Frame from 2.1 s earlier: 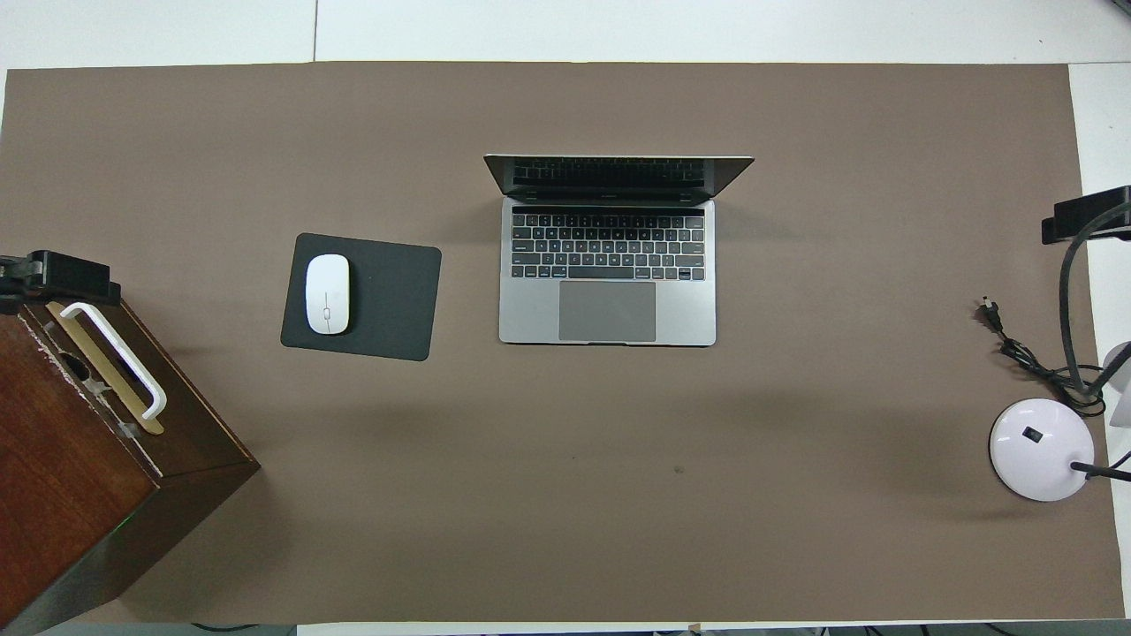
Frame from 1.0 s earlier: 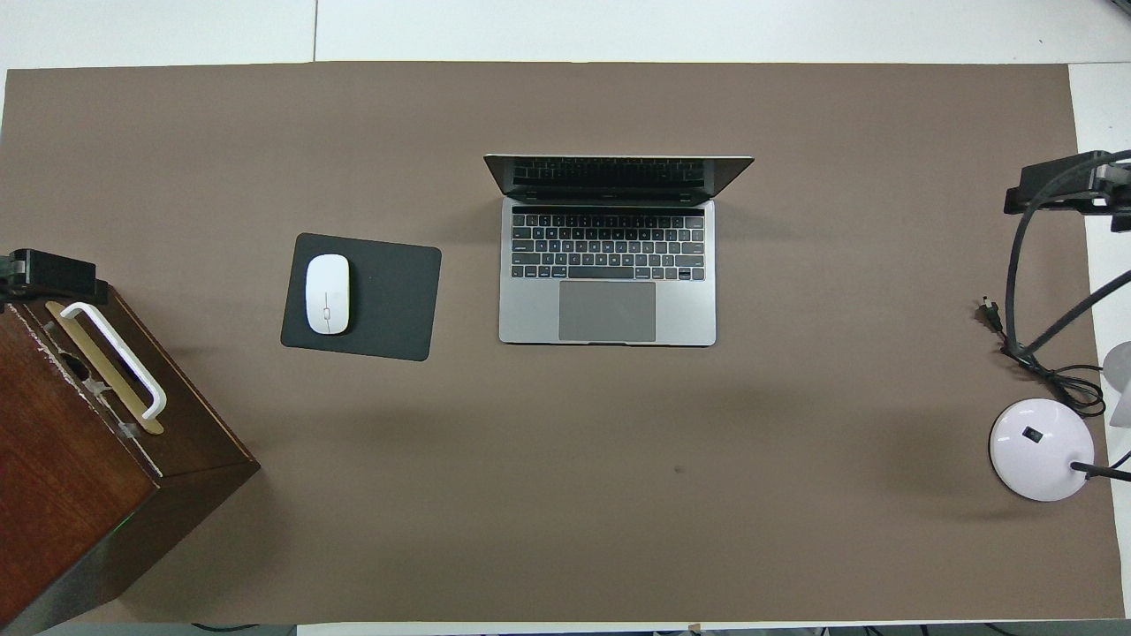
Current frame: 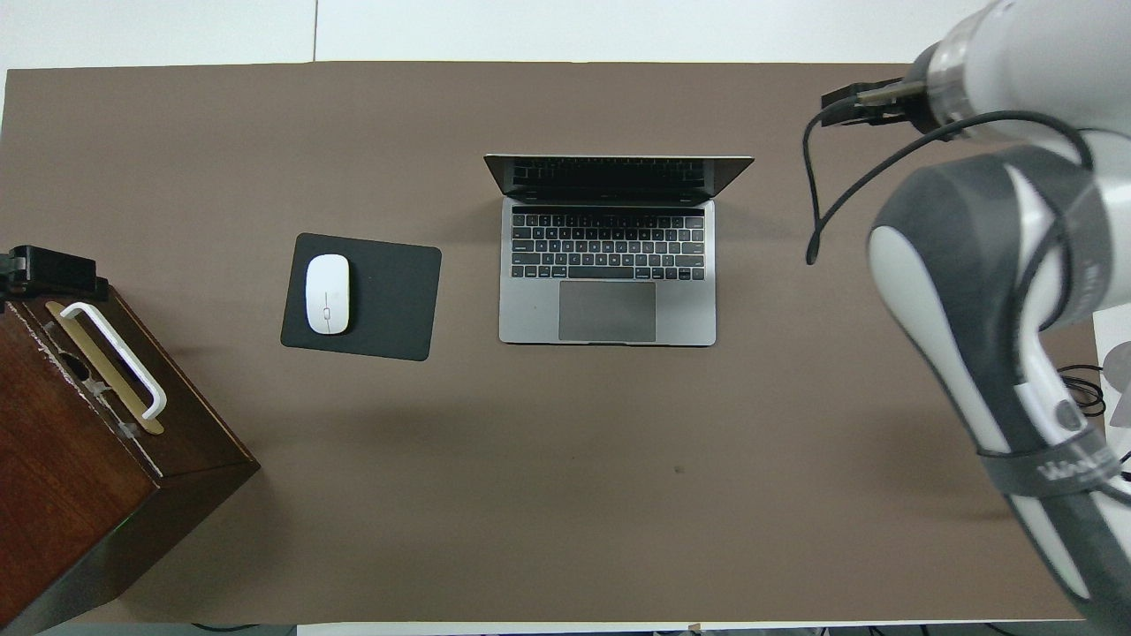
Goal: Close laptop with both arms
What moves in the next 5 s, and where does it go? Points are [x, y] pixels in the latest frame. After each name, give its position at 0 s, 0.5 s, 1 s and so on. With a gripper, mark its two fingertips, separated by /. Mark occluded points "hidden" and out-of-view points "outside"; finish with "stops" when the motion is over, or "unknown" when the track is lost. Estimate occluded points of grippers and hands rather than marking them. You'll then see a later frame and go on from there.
robot's left gripper: [95, 288]/outside [87, 291]/[61, 294] [192, 285]/[192, 285] [334, 325]/[333, 324] [402, 350]/[401, 350] [442, 347]/[442, 347] [491, 333]/[490, 333] [498, 324]/[497, 324] [514, 323]/[514, 323] stops
robot's right gripper: [931, 103]/[836, 113] [831, 129]/[738, 124] [761, 129]/[678, 100] [729, 123]/[660, 90] [729, 107]/[674, 96] [692, 105]/[691, 105] [674, 93]/[673, 93] [651, 81]/[650, 81] [652, 57]/[651, 58] [646, 58]/[645, 58] [644, 51]/[643, 51]

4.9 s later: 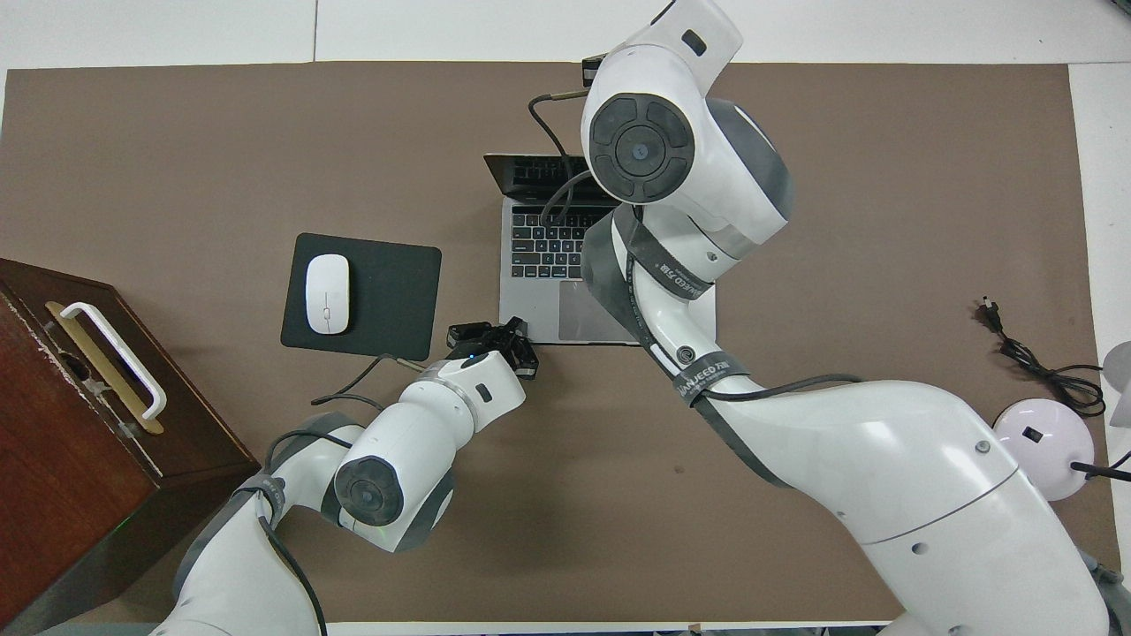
robot's right gripper: [644, 53]/[643, 53] [642, 51]/[641, 51] [642, 61]/[641, 61] [642, 77]/[642, 77] [635, 85]/[634, 85] [635, 106]/[634, 106] [628, 137]/[627, 136] [629, 157]/[628, 157] [627, 183]/[626, 183] [628, 202]/[627, 201] [629, 223]/[629, 223]

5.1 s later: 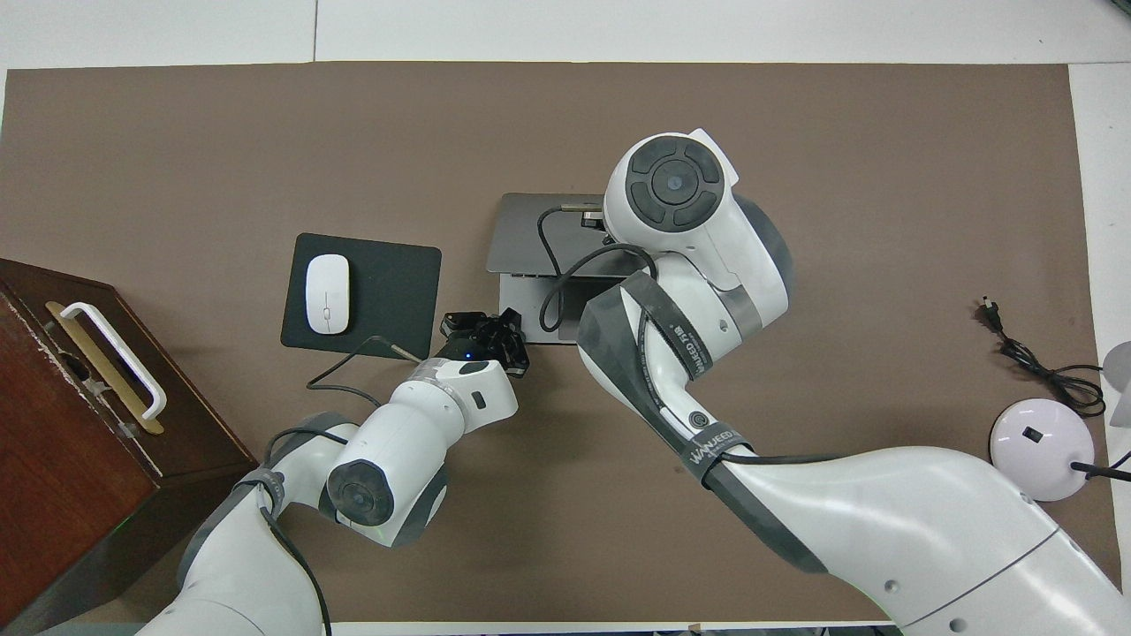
robot's left gripper: [510, 311]/[510, 310] [510, 311]/[510, 310] [510, 311]/[510, 310] [510, 311]/[510, 310] [510, 311]/[510, 310] [510, 310]/[510, 310] [510, 310]/[510, 310] [509, 309]/[509, 309] [506, 306]/[506, 306] [499, 305]/[499, 305] [481, 311]/[480, 311]
robot's right gripper: [630, 225]/[630, 225] [639, 238]/[638, 238] [642, 255]/[641, 255] [641, 274]/[640, 274] [638, 286]/[637, 286] [637, 289]/[636, 288] [635, 289]/[634, 289] [654, 279]/[654, 279] [782, 199]/[770, 199] [961, 121]/[874, 130] [1081, 103]/[979, 116]

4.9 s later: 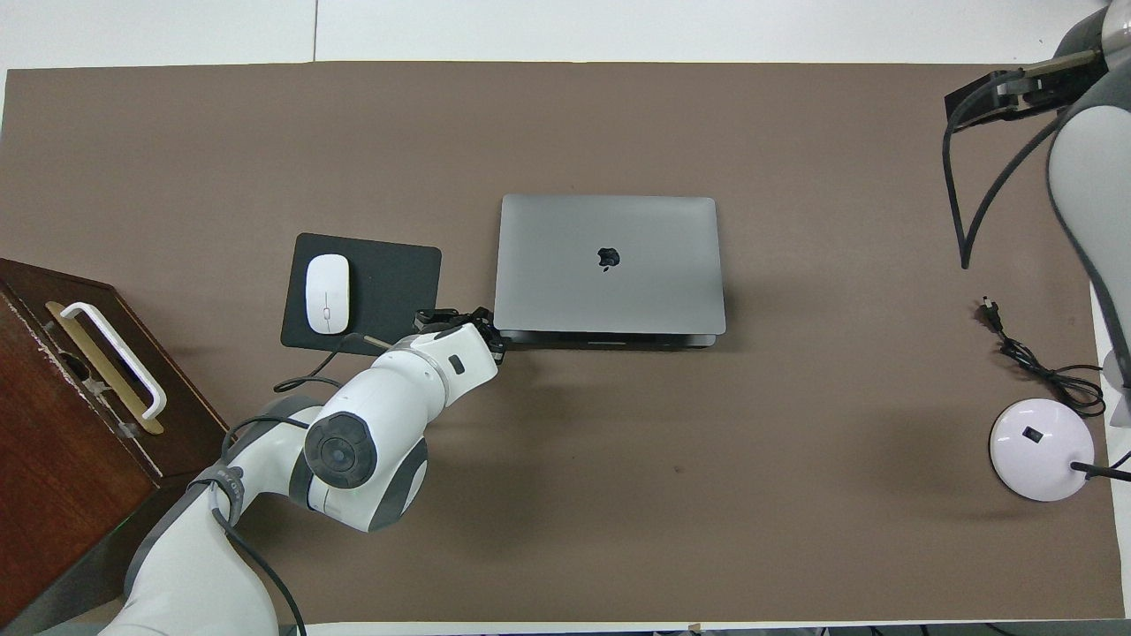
robot's left gripper: [483, 310]/[483, 310] [471, 318]/[470, 318] [418, 324]/[417, 324] [285, 291]/[284, 291] [147, 290]/[146, 290] [108, 295]/[56, 291] [84, 298]/outside [84, 305]/outside [98, 299]/outside stops
robot's right gripper: [1059, 102]/[957, 119] outside/[1044, 145] [1124, 170]/[1023, 172] outside/[1033, 173] outside/[1032, 174] outside/[1031, 175] outside/[1032, 177] outside/[1032, 177] outside/[1030, 180] [1121, 196]/[1020, 198] [1118, 203]/[1018, 205]

